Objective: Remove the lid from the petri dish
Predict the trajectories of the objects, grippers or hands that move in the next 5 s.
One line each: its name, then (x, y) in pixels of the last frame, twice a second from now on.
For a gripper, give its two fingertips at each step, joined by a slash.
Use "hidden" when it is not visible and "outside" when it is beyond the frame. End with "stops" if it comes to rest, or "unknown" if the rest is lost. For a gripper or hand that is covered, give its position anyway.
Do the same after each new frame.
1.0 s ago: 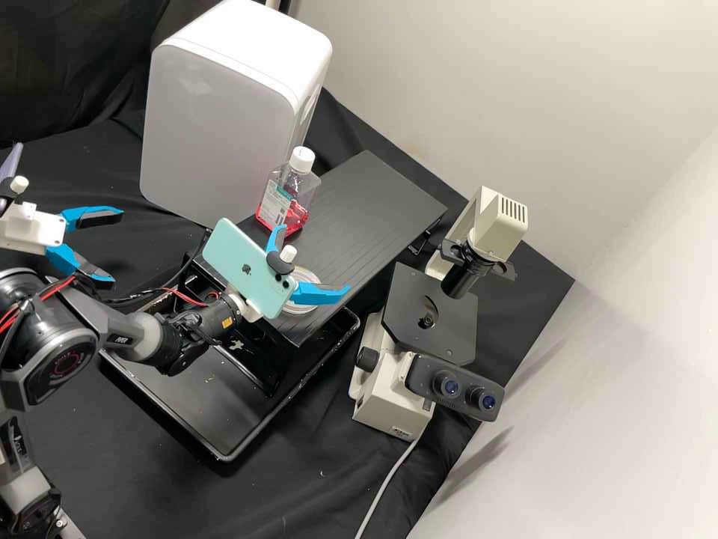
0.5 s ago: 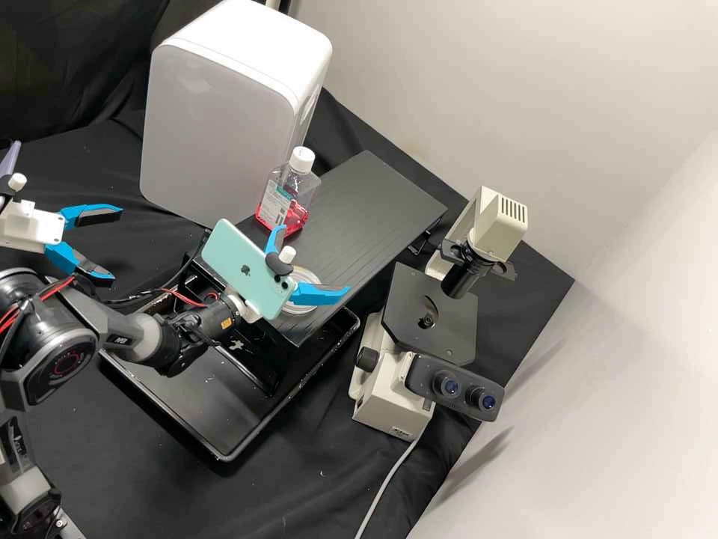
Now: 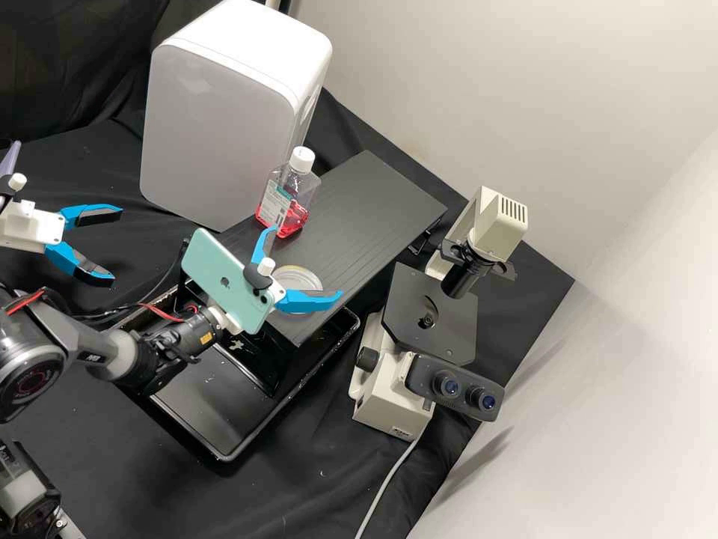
robot's right gripper: (335, 295)/(272, 232) (318, 317)/(257, 256) (313, 319)/(252, 261) (329, 316)/(270, 256) (323, 309)/(280, 266) (323, 309)/(281, 266) (323, 309)/(281, 266) (323, 300)/(278, 256) (313, 283)/(266, 240) (287, 258)/(235, 222) (286, 268)/(235, 233)

